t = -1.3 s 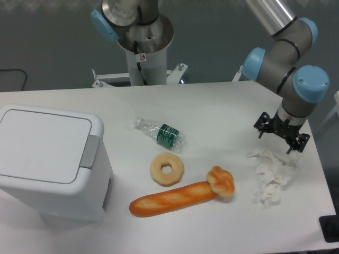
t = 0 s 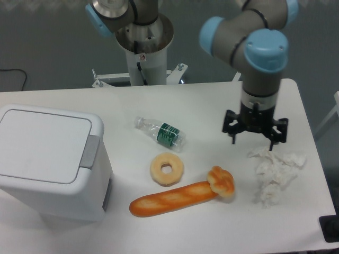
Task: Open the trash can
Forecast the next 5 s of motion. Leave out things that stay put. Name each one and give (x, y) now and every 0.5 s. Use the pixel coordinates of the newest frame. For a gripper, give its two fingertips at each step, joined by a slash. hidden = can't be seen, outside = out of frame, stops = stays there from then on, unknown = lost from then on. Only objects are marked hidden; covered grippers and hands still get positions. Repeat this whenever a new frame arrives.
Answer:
white trash can lid: (42, 146) (42, 146) (42, 146) (42, 146) (42, 146) (42, 146) (41, 145) (24, 134) (4, 126) (3, 130) (3, 130)
gripper: (270, 148)/(236, 141) (215, 149)/(208, 149) (154, 155)/(154, 155) (109, 157)/(109, 157) (89, 156)/(88, 156) (91, 155)/(90, 155) (92, 156)/(91, 156) (93, 157)/(91, 156) (99, 155)/(93, 154) (165, 154)/(124, 149) (243, 158)/(206, 155)

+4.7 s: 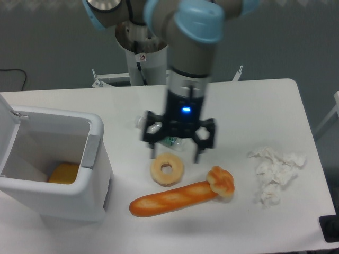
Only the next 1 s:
gripper: (192, 163)/(153, 158) (274, 153)/(238, 148) (294, 150)/(264, 137)

